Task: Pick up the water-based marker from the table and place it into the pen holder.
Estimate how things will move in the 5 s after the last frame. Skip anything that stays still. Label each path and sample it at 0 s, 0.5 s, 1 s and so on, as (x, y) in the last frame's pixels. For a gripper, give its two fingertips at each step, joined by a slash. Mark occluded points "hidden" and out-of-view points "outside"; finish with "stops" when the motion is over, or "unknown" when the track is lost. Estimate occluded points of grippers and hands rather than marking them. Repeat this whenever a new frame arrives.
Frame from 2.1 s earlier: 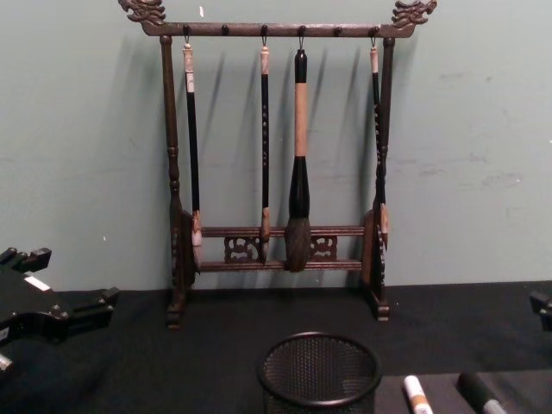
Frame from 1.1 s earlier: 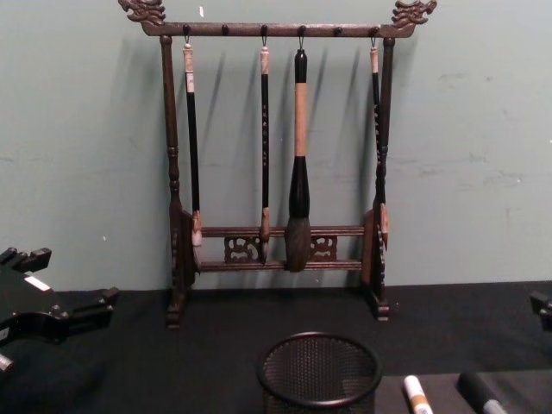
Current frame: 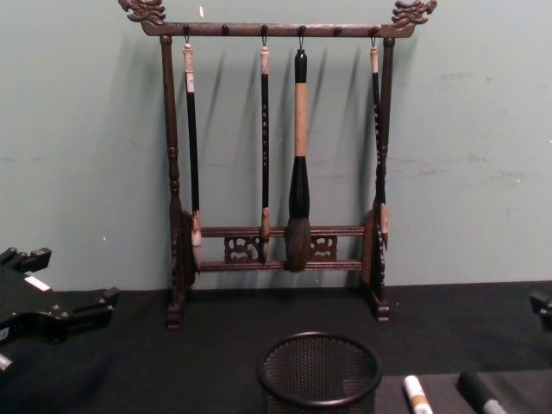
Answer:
robot's right gripper: (539, 300)/outside (538, 300)/outside (513, 307)/outside (487, 350)/(543, 318) (472, 382)/(528, 350) (461, 400)/(516, 367) (461, 412)/(517, 379) outside/(517, 386) outside/(517, 393) outside/(515, 394) outside/(503, 400)

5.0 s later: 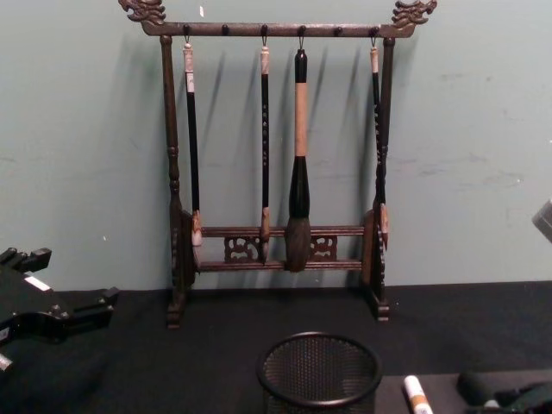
black and silver marker: (499, 412) (496, 412) (481, 376) (445, 289) (402, 221) (339, 233) (312, 262) (294, 292) (294, 328) (294, 363) (294, 377)
robot's right gripper: outside/(503, 400) (485, 412)/(497, 404) (480, 354)/(493, 346) (454, 239)/(467, 232) (374, 188)/(388, 181) (312, 206)/(326, 200) (289, 237)/(302, 231) (269, 268)/(283, 262) (253, 298)/(267, 291) (253, 302)/(267, 294) (237, 305)/(277, 284)

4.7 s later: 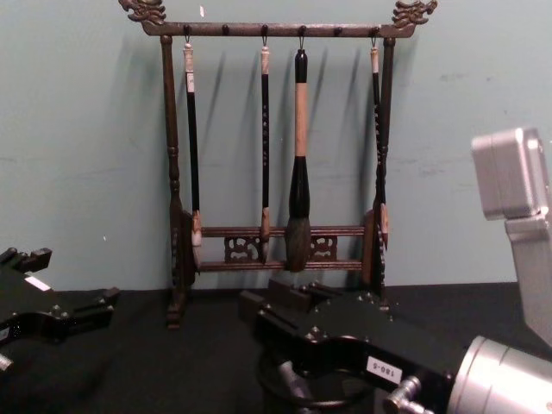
robot's right gripper: (246, 302)/(270, 290) (230, 309)/(283, 281) (243, 302)/(305, 270) (347, 287)/(407, 262) (405, 339)/(466, 311) (400, 394)/(462, 361) outside/(457, 384) outside/(457, 392) outside/(455, 398) stops

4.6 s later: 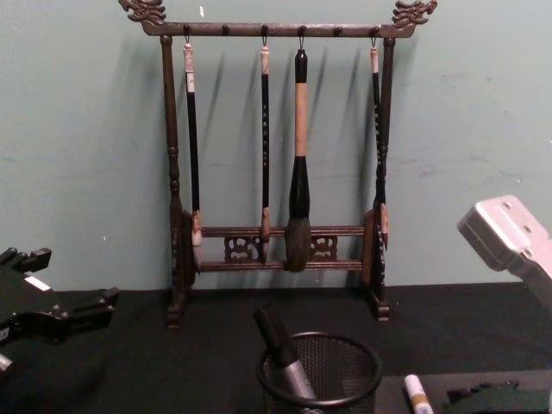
white marker with gold band: (425, 412) (424, 412) (423, 412) (424, 406) (428, 387) (417, 344) (376, 280) (332, 265) (304, 288) (298, 301) (307, 346)
robot's right gripper: outside/(453, 398) outside/(451, 399) outside/(437, 406) outside/(431, 411) (417, 409)/(429, 403) (402, 318)/(414, 313) (356, 246)/(368, 242) (313, 238)/(325, 234) (288, 259)/(300, 255) (280, 276)/(292, 272) (277, 277)/(294, 271)

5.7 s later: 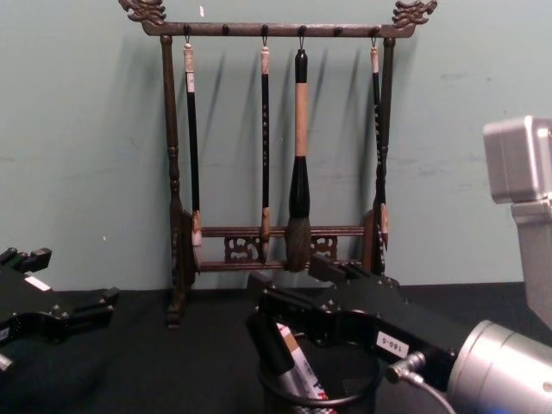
robot's right gripper: (254, 283)/(312, 264) (270, 257)/(334, 239) (381, 256)/(445, 235) (449, 312)/(515, 281) (452, 330)/(517, 297) stops

